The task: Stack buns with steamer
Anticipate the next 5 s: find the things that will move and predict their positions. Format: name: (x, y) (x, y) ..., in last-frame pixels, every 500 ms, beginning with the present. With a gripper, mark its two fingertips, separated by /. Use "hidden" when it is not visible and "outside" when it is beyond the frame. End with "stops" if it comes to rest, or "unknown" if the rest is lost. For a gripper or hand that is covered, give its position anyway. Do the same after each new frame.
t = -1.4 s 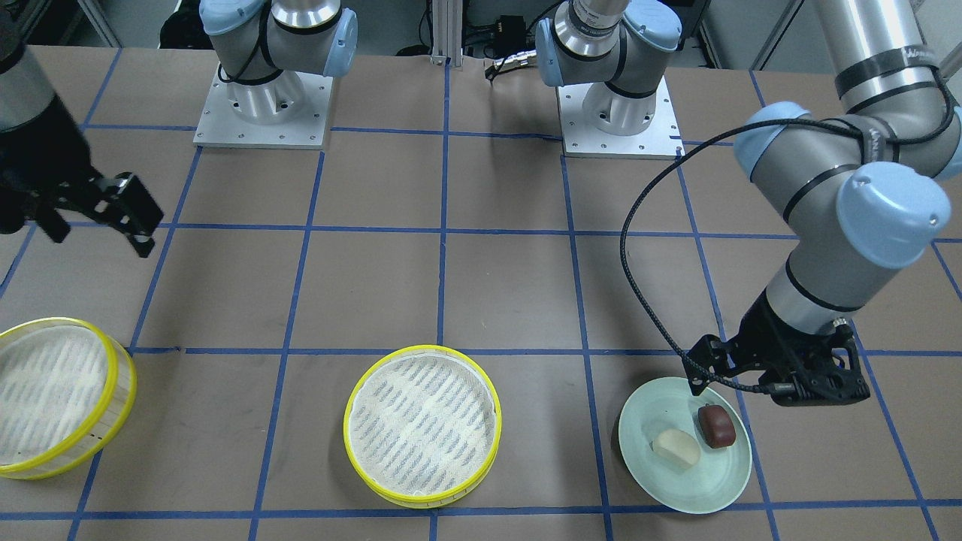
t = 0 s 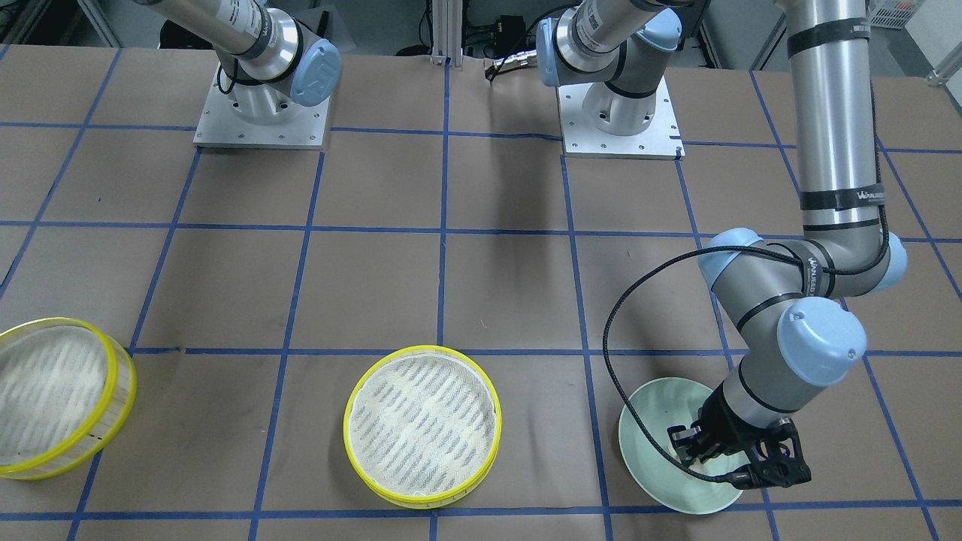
yellow-rimmed steamer tray: (54, 397) (49, 392) (44, 387) (40, 382) (79, 375) (180, 378) (317, 387) (413, 394) (416, 400) (419, 407) (422, 413)
robot's left gripper: (694, 459)/(682, 460) (627, 472)/(619, 475) (489, 452)/(483, 453) (458, 436)/(438, 440) (485, 422)/(427, 433) (630, 415)/(568, 424) (733, 400)/(671, 408) (753, 399)/(695, 405) (750, 421)/(694, 427) (739, 428)/(694, 433) (724, 439)/(713, 441)
robot's right gripper: outside outside outside outside outside (87, 356)/(81, 354) (291, 352)/(286, 349) (354, 374)/(349, 371) (347, 383)/(342, 380) (357, 382)/(353, 380) (359, 381)/(355, 379)

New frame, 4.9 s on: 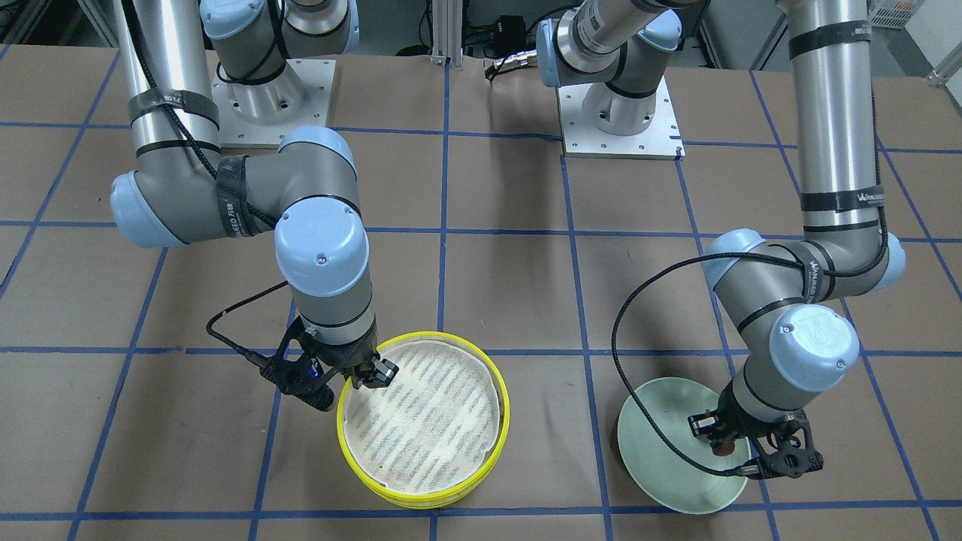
brown bun: (723, 439) (708, 443) (631, 431) (549, 417) (489, 407) (459, 408) (461, 423) (463, 438) (464, 448) stops
robot's left gripper: (724, 437)/(711, 439) (708, 442)/(698, 445) (638, 436)/(632, 439) (509, 422)/(503, 425) (455, 409)/(438, 417) (473, 395)/(418, 409) (525, 401)/(463, 407) (663, 369)/(597, 367) (696, 288)/(625, 279) (712, 253)/(642, 246) (713, 249)/(644, 242)
robot's right gripper: (359, 381)/(355, 379) (359, 378)/(355, 375) (364, 383)/(340, 370) (306, 351)/(240, 331) (212, 244)/(130, 241) (238, 199)/(154, 196) (233, 206)/(145, 200) stops

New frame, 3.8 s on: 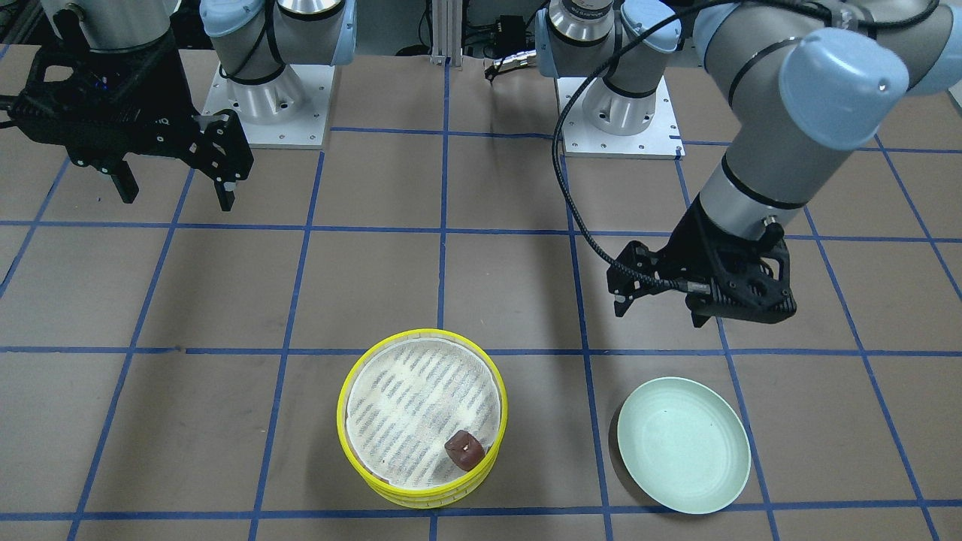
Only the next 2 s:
robot's left gripper: (690, 320)/(620, 311) (707, 260)/(637, 253) (713, 249)/(644, 242) stops

